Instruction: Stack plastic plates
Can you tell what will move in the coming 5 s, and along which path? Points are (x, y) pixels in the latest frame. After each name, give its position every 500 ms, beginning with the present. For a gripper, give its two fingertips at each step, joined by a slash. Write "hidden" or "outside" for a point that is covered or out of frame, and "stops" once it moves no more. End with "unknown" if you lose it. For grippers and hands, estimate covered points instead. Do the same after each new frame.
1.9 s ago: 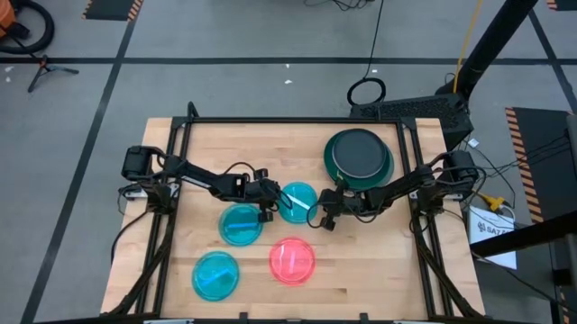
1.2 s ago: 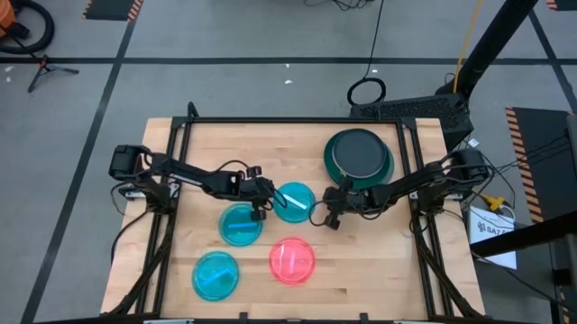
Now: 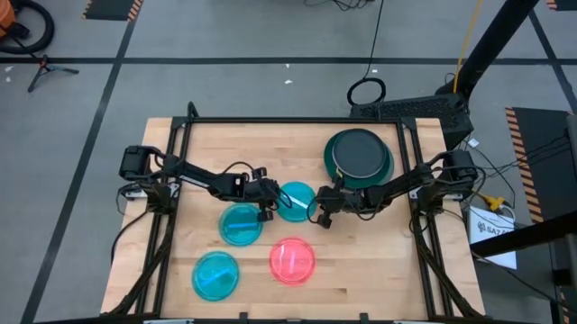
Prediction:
translucent teal plate: (296, 202) (298, 202) (292, 201) (276, 199) (261, 197) (246, 197) (232, 198) (218, 199) (216, 194) (223, 185) (226, 181)
robot's left gripper: (277, 194)/(277, 198) (274, 195)/(274, 199) (276, 198)/(277, 203) (287, 194)/(288, 199) (290, 187)/(291, 191) (289, 183)/(290, 188) (249, 194)/(250, 199) (222, 194)/(223, 196) (229, 187)/(229, 187) (280, 163)/(280, 163) (265, 147)/(265, 147)
robot's right gripper: (312, 199)/(312, 199) (320, 197)/(320, 197) (319, 202)/(319, 202) (317, 200)/(317, 200) (314, 199)/(314, 199) (311, 198)/(311, 198) (312, 199)/(312, 199) (312, 202)/(312, 202) (312, 202)/(312, 202) (311, 200)/(311, 200) (289, 180)/(289, 180)

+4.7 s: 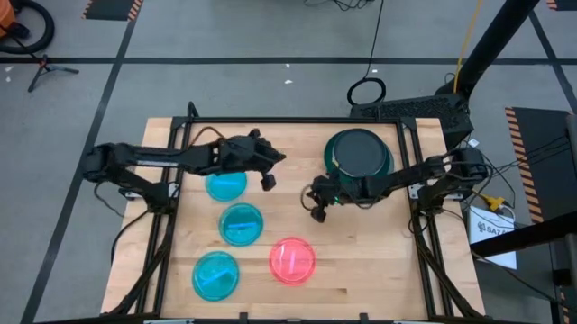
translucent teal plate: (225, 181) (226, 181) (226, 182) (226, 182) (229, 184) (231, 182) (233, 180) (262, 169) (329, 158) (353, 154) (357, 154)
robot's left gripper: (285, 157)/(285, 157) (259, 152)/(259, 152) (232, 150)/(232, 150) (225, 154)/(225, 154) stops
robot's right gripper: (307, 194)/(307, 194) (274, 176)/(274, 176) (252, 173)/(252, 173) (243, 171)/(244, 170) (243, 173)/(248, 168) (242, 172)/(244, 170) (244, 164)/(244, 164) (267, 147)/(267, 147) (337, 134)/(337, 134) (371, 140)/(371, 140) (374, 142)/(376, 142)

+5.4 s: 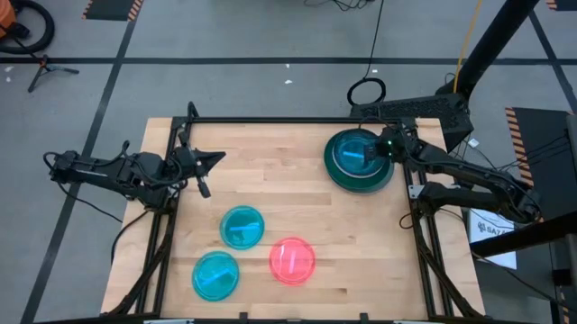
translucent pink plate: (292, 261) (292, 261) (292, 261) (292, 261) (292, 261) (292, 261) (292, 262) (295, 258) (301, 249) (310, 232) (325, 185)
robot's left gripper: (226, 153)/(226, 153) (239, 161)/(239, 162) (247, 162)/(247, 163) stops
robot's right gripper: (373, 142)/(379, 141) (357, 144)/(362, 142) (329, 171)/(332, 165) (307, 205)/(308, 197) (291, 229)/(292, 220) (286, 242)/(285, 233) (289, 240)/(289, 231) (287, 241)/(286, 234) (288, 236)/(288, 235) (309, 212)/(309, 212) (336, 166)/(336, 166)

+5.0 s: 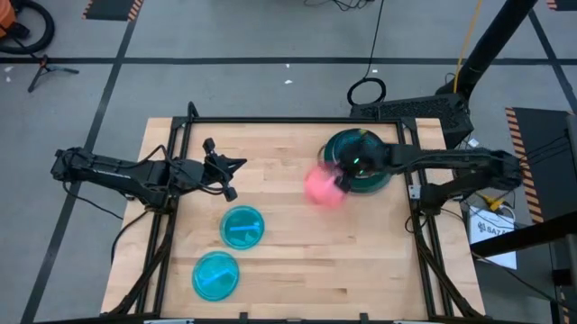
translucent pink plate: (325, 185) (345, 160) (353, 154) stops
robot's right gripper: (336, 166)/(336, 166) (362, 141)/(362, 141) (371, 137)/(373, 137) (366, 138)/(372, 137) (327, 149)/(331, 147) (287, 176)/(291, 172) (267, 193)/(270, 187) (250, 210)/(252, 203) stops

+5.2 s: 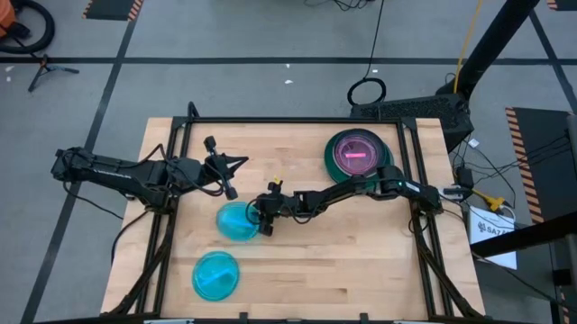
translucent teal plate: (238, 221) (242, 225) (245, 229) (252, 225) (289, 201) (329, 173) (354, 155) stops
robot's left gripper: (248, 157)/(249, 158) (248, 157)/(249, 158) (248, 157)/(249, 158) (248, 158)/(249, 158) (248, 164)/(248, 164) (248, 164)/(248, 165) (248, 164)/(248, 165) (248, 164)/(248, 165) (248, 164)/(248, 165) (248, 164)/(248, 165) (250, 179)/(250, 179)
robot's right gripper: (251, 212)/(253, 206) (250, 212)/(252, 206) (250, 208)/(250, 208) (254, 203)/(254, 203) (296, 180)/(296, 180) (354, 150)/(354, 150) (373, 149)/(374, 149) (366, 152)/(371, 152) (356, 158)/(359, 157) (336, 175)/(337, 174) (337, 197)/(338, 195)

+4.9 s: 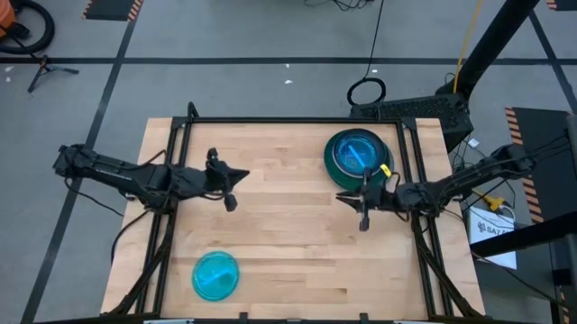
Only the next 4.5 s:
translucent teal plate: (215, 275) (215, 275) (215, 275) (215, 275) (215, 275) (215, 275) (216, 276) (216, 277) (217, 274) (234, 260)
robot's left gripper: (250, 172)/(250, 173) (238, 228)/(238, 229) (217, 250)/(217, 251) (211, 244)/(212, 253) (210, 252)/(212, 261) (211, 251)/(213, 260) (215, 251)/(216, 261) (215, 252)/(216, 258) (213, 253)/(214, 254) (224, 242)/(225, 244)

